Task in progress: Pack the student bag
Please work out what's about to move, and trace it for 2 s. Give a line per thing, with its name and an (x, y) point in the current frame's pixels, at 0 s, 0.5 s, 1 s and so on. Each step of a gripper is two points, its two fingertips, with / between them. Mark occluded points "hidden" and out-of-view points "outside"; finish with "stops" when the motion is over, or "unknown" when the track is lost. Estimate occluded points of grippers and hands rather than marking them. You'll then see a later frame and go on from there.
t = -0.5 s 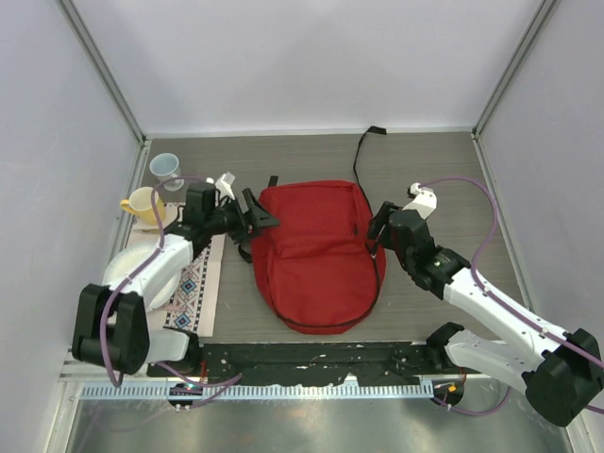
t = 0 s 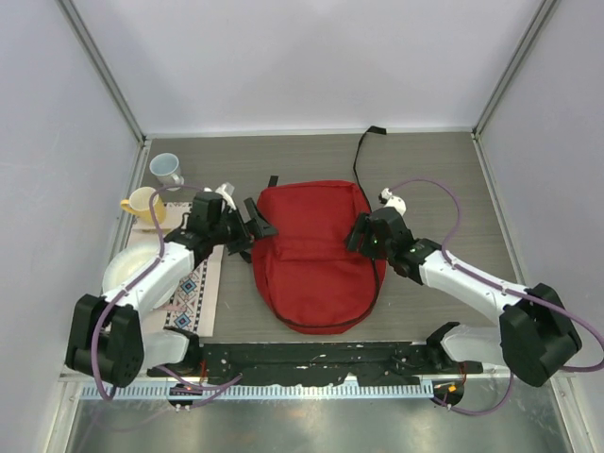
robot's left gripper: (255, 244)/(277, 232) (280, 246)/(302, 235) (270, 231)/(295, 219) (229, 221)/(259, 209) (218, 229)/(248, 217)
robot's right gripper: (346, 241)/(366, 246) (349, 240)/(369, 246) (362, 222)/(385, 231) (385, 213)/(413, 226) (417, 221)/(448, 238)

